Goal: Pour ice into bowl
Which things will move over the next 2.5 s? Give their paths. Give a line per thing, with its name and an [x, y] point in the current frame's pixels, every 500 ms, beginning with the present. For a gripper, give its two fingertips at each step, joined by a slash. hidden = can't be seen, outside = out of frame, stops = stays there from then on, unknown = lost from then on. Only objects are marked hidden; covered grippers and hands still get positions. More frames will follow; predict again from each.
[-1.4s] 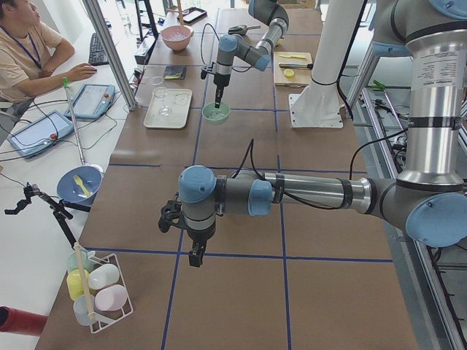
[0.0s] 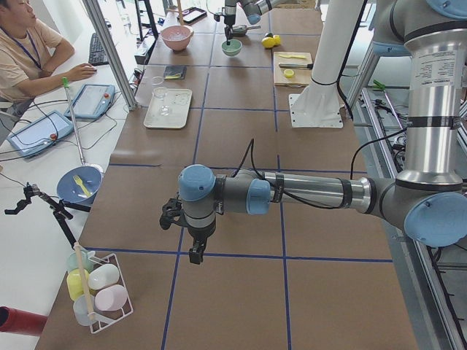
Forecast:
robot's right gripper: [229, 43]/[229, 43] [227, 40]/[225, 37] [225, 22]/[222, 17] [228, 6]/[226, 0] stops

